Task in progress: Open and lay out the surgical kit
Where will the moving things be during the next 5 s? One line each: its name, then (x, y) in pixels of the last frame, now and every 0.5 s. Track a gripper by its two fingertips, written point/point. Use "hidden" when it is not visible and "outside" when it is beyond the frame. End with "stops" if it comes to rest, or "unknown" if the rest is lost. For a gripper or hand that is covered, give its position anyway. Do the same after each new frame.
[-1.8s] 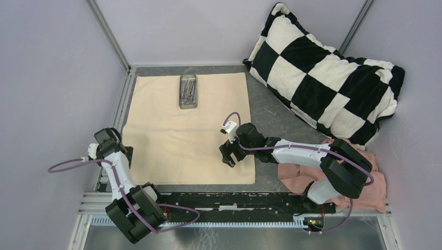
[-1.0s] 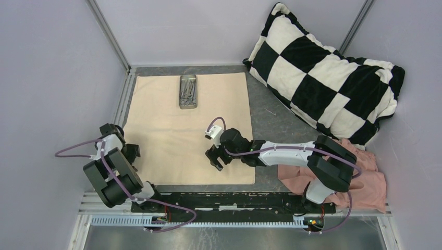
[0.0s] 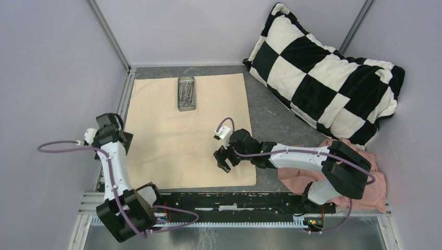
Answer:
robot's left gripper: (122, 161)/(127, 144) (148, 129)/(158, 119) (144, 132)/(154, 121) (151, 124)/(161, 114) (148, 126)/(158, 116) (153, 117)/(162, 107) (152, 120)/(162, 110) (151, 115)/(162, 106) (151, 115)/(162, 107) (148, 115)/(159, 107) (158, 104)/(166, 95)
robot's right gripper: (218, 165)/(228, 151) (224, 174)/(233, 162) (228, 176)/(239, 162) (178, 168)/(186, 157) (188, 191)/(192, 183) (178, 150)/(186, 140) (182, 179)/(188, 170) (203, 138)/(216, 127) (226, 148)/(239, 139) (226, 142)/(240, 131) (216, 114)/(231, 107)

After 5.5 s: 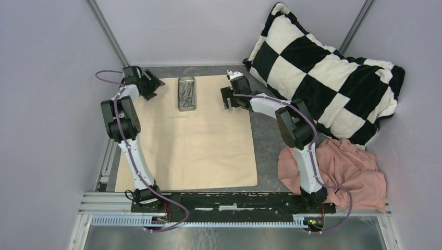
robot's left gripper: (156, 94)/(164, 85) (156, 88)/(162, 78) (155, 93)/(164, 82) (144, 116)/(156, 106) (144, 118)/(155, 108) (143, 119)/(155, 108) (144, 144)/(153, 131) (144, 142)/(156, 130) (150, 128)/(161, 116) (146, 122)/(156, 110) (142, 114)/(152, 103)
robot's right gripper: (226, 104)/(241, 100) (228, 100)/(243, 98) (228, 103)/(243, 98) (222, 117)/(237, 108) (232, 123)/(247, 115) (234, 132)/(249, 122) (243, 148)/(258, 138) (247, 154)/(262, 143) (232, 142)/(246, 131) (226, 137)/(240, 128) (223, 134)/(236, 125)

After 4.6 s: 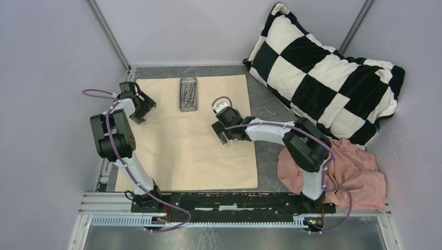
metal instrument tray: (189, 94) (187, 92) (187, 92) (187, 92) (187, 92) (187, 92) (187, 95) (185, 99) (190, 108) (219, 130) (231, 139)
steel surgical scissors: (189, 95) (187, 93) (187, 93) (187, 93) (187, 93) (187, 93) (187, 95) (185, 101) (190, 109) (219, 132) (231, 143)
steel surgical scissors: (189, 96) (187, 94) (187, 94) (187, 94) (187, 94) (187, 94) (187, 97) (185, 101) (190, 110) (220, 133) (232, 143)
robot's left gripper: (144, 120)/(154, 108) (143, 115)/(153, 104) (158, 119)/(170, 108) (169, 129)/(182, 121) (173, 108)/(186, 104) (174, 98)/(182, 97) (178, 98)/(180, 97) (178, 97)/(178, 97) (180, 113)/(180, 113) (215, 139)/(215, 139) (225, 147)/(226, 147)
robot's right gripper: (225, 137)/(239, 127) (224, 136)/(238, 126) (236, 160)/(249, 148) (242, 167)/(255, 154) (243, 157)/(256, 144) (250, 153)/(265, 141) (252, 149)/(268, 137) (252, 149)/(268, 137) (256, 144)/(273, 133) (264, 137)/(284, 129) (267, 135)/(287, 128)

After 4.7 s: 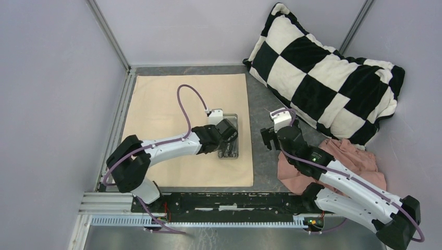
metal instrument tray: (229, 136) (233, 142) (235, 144) stops
steel surgical scissors: (229, 140) (233, 145) stops
steel surgical scissors: (229, 140) (234, 145) stops
robot's left gripper: (219, 142)/(219, 142) (223, 146)/(233, 145) (224, 141)/(241, 139) (237, 141)/(242, 142) (233, 142)/(238, 142) (235, 142)/(236, 142) (236, 140)/(236, 140) (230, 137)/(231, 137) (232, 135)/(232, 135) (232, 134)/(232, 134) (222, 132)/(231, 133)
robot's right gripper: (266, 136)/(287, 128) (267, 136)/(287, 128) (267, 137)/(287, 129) (267, 137)/(287, 130) (267, 138)/(287, 130) (267, 139)/(287, 131) (258, 140)/(276, 132) (240, 147)/(248, 139) (232, 150)/(237, 144) (229, 148)/(230, 146) (230, 140)/(236, 138)

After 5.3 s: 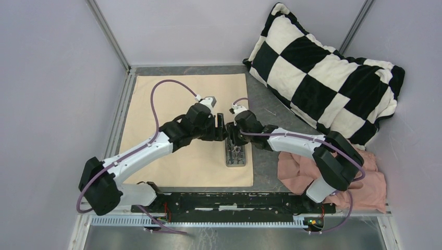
steel surgical scissors: (235, 148) (235, 148) (235, 148) (235, 148) (235, 148) (234, 141) (234, 135) (234, 134) (234, 128) (234, 116) (235, 104)
robot's left gripper: (214, 133)/(227, 134) (208, 136)/(221, 138) (206, 136)/(219, 139) (206, 136)/(220, 139) (206, 137)/(220, 140) (216, 137)/(228, 137) (227, 135)/(233, 134) (231, 134)/(235, 133) (232, 134)/(233, 134) (229, 103)/(230, 103) (235, 100)/(236, 100)
robot's right gripper: (228, 141)/(235, 139) (232, 142)/(236, 141) (229, 143)/(233, 142) (226, 143)/(230, 142) (229, 142)/(229, 142) (230, 132)/(230, 132) (229, 124)/(229, 124) (228, 124)/(228, 124) (228, 123)/(231, 124) (262, 123)/(279, 121) (269, 131)/(286, 129)

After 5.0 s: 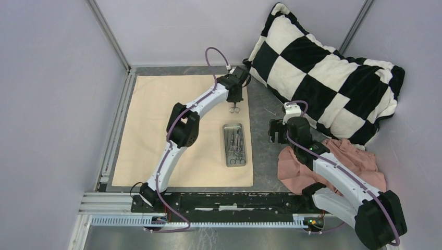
steel surgical scissors: (235, 148) (235, 148) (235, 148) (235, 148) (235, 148) (235, 148) (235, 148) (236, 147) (233, 144) (222, 140) (218, 140)
robot's left gripper: (235, 101)/(236, 101) (232, 103)/(237, 103) (217, 100)/(230, 100) (196, 128)/(211, 130) (198, 134)/(212, 136) (197, 134)/(211, 137) (196, 134)/(210, 137) (196, 135)/(211, 137) (212, 126)/(220, 128) (215, 124)/(214, 133) (216, 130)/(213, 138)
robot's right gripper: (269, 131)/(286, 129) (267, 135)/(283, 131) (250, 141)/(263, 135) (232, 139)/(240, 137) (234, 133)/(239, 133) (233, 140)/(238, 139) (234, 141)/(235, 141) (237, 141)/(238, 141) (233, 139)/(233, 139) (218, 137)/(218, 136) (216, 139)/(216, 139)

